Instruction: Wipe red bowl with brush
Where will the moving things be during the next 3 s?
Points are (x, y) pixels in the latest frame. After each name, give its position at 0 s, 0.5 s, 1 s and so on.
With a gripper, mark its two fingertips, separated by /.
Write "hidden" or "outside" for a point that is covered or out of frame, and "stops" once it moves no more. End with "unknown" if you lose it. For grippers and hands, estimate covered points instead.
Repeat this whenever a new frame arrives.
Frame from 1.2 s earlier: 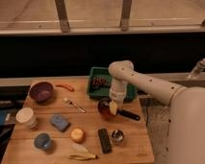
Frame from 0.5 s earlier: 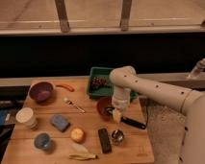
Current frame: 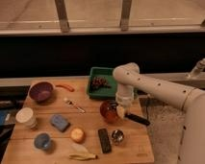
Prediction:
black-handled brush: (129, 115) (121, 112) (126, 119) (130, 116) (131, 116) (131, 122) (131, 125)
robot's right gripper: (121, 117)/(122, 116) (113, 113)/(114, 113) (117, 122)/(118, 122) (123, 117)/(124, 117) (118, 114)/(118, 113) (116, 123)/(117, 122) (125, 123)/(126, 123)

